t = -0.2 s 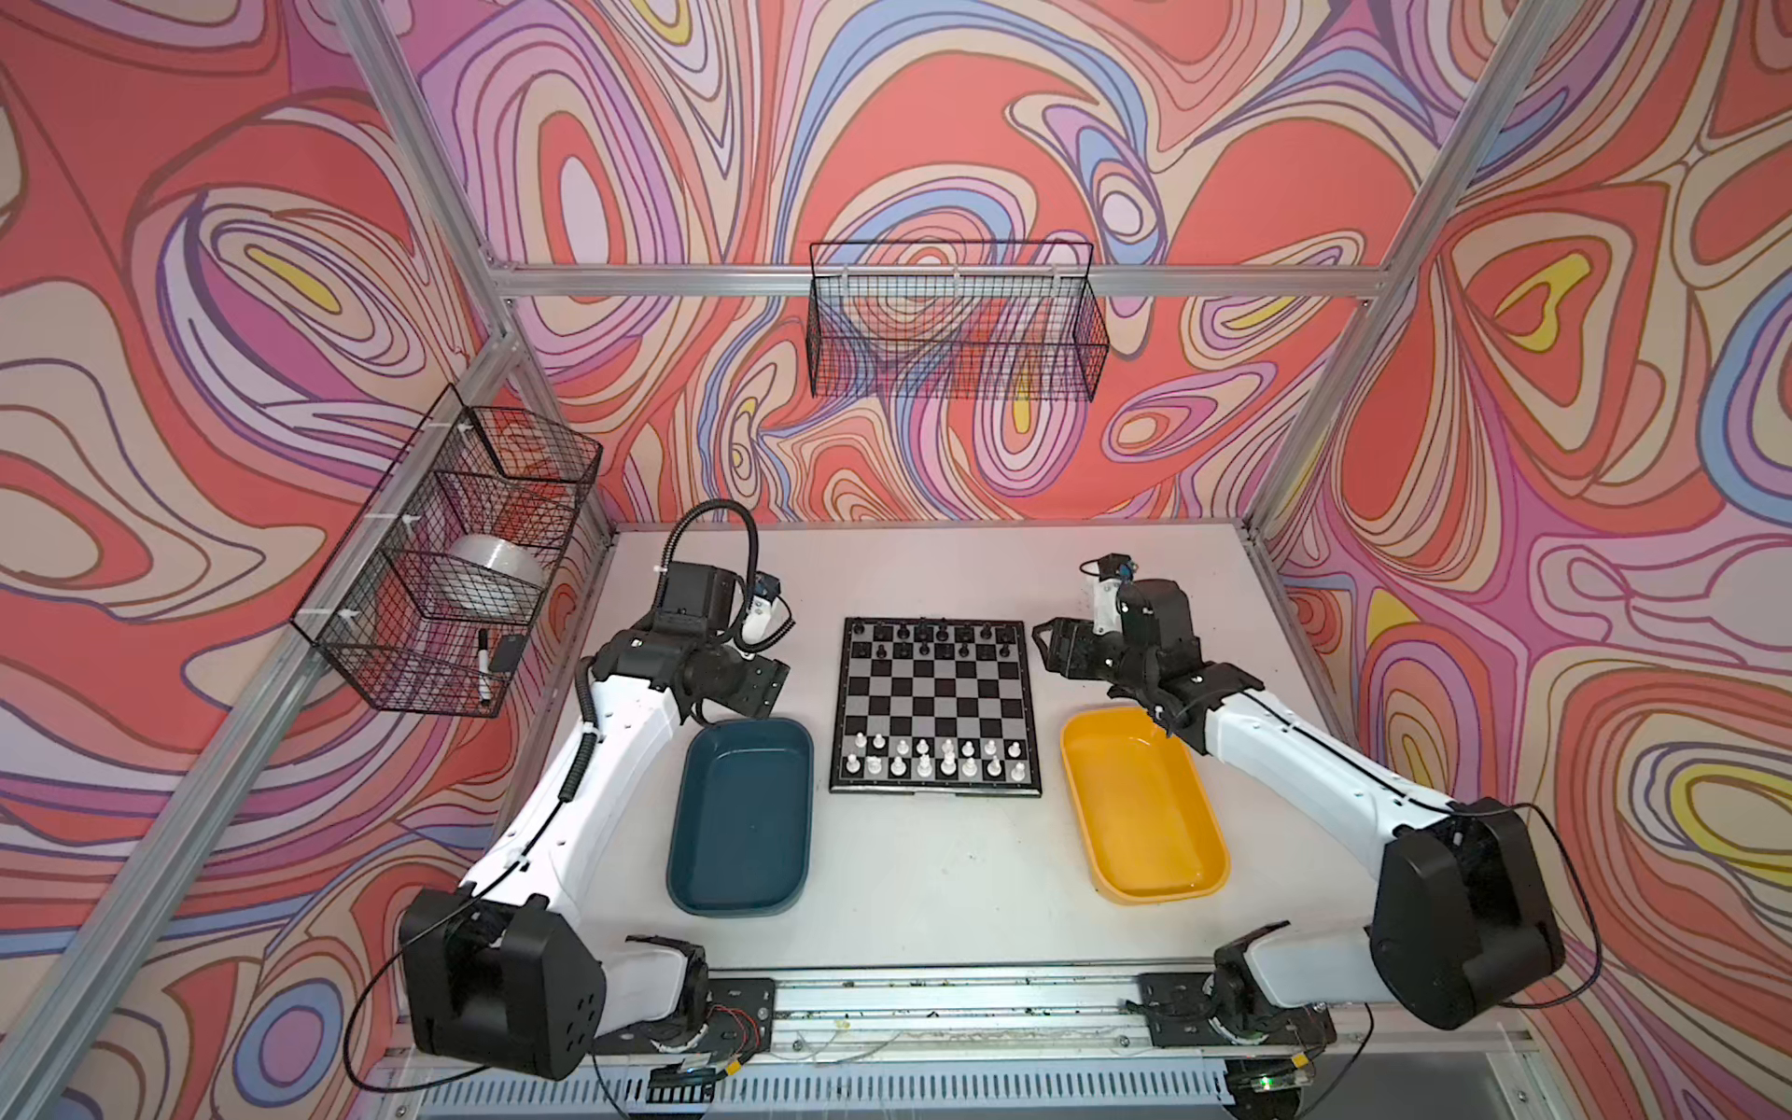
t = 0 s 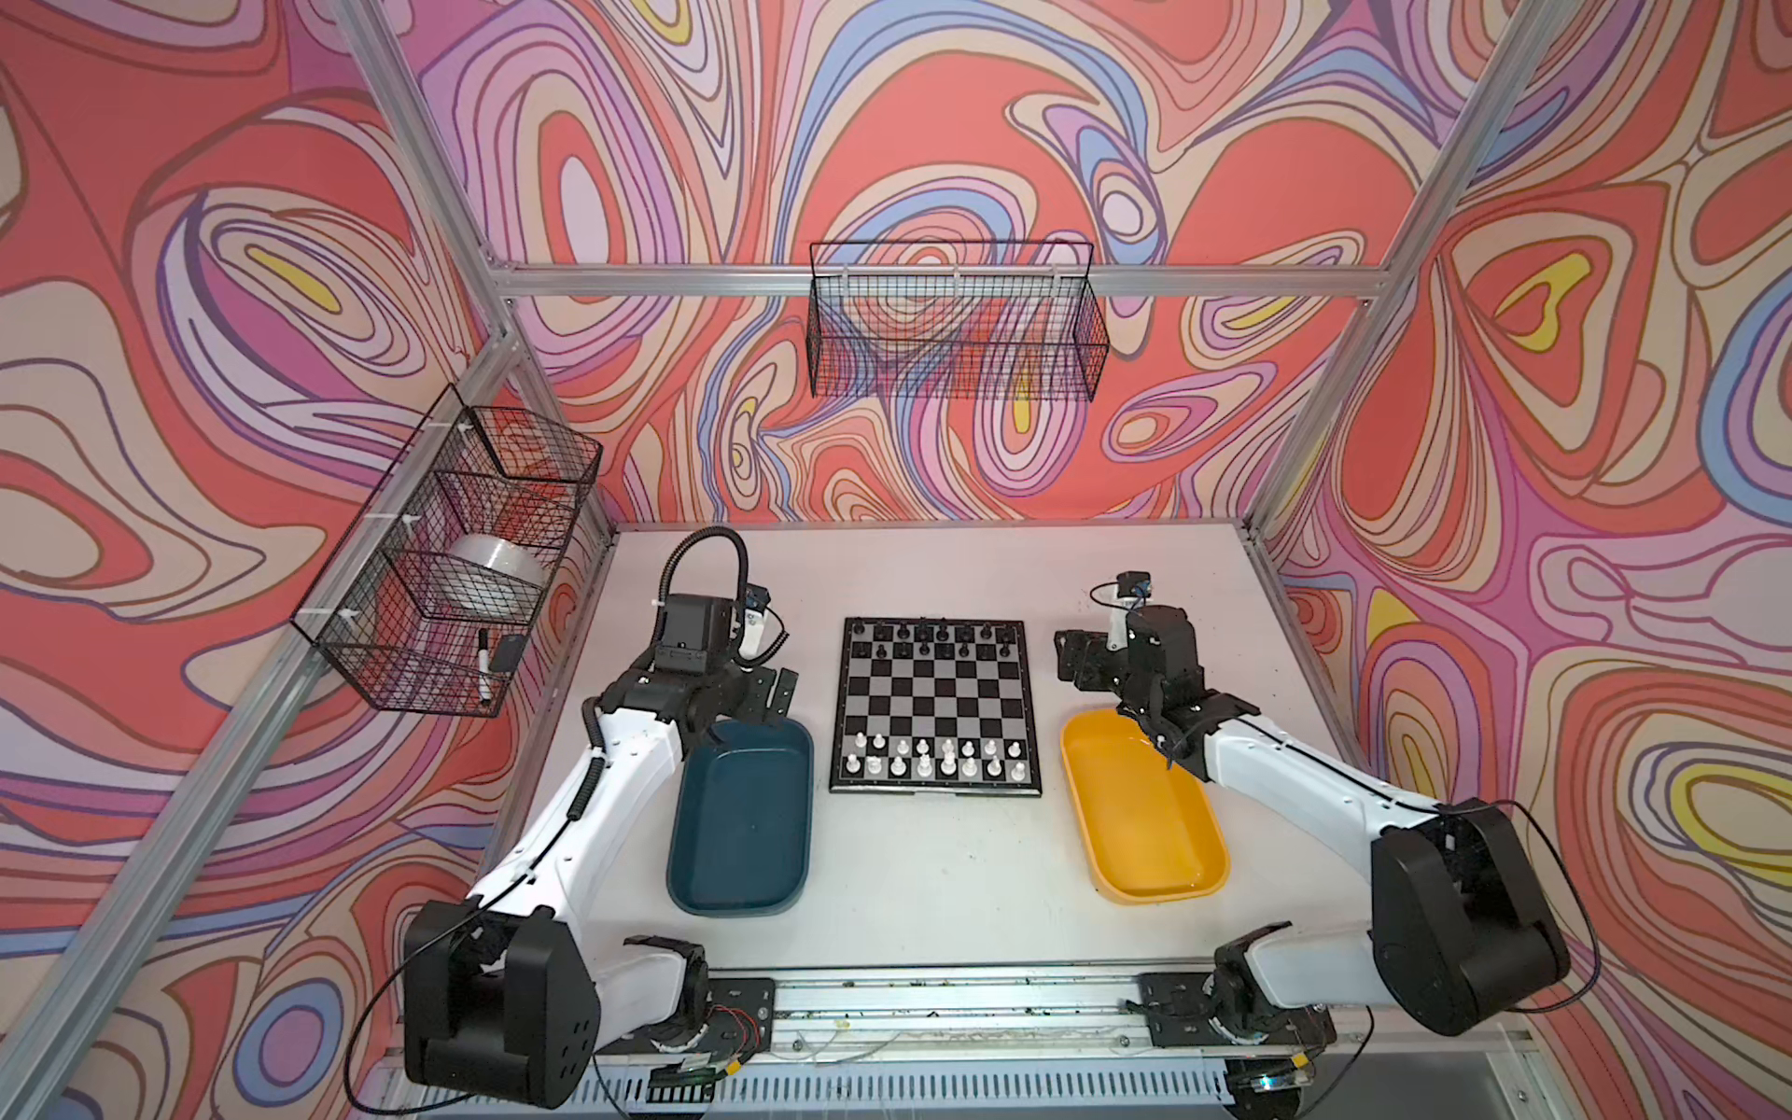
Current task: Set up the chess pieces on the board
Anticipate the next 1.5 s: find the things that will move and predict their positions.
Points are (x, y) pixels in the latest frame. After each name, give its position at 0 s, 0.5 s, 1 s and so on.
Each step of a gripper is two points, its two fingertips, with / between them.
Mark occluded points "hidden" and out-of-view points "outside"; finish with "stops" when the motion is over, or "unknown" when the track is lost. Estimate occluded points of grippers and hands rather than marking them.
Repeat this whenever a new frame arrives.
robot's right gripper: (1056, 634)/(1112, 637) (1123, 642)/(1184, 650) (1139, 651)/(1202, 659) (1147, 660)/(1215, 671)

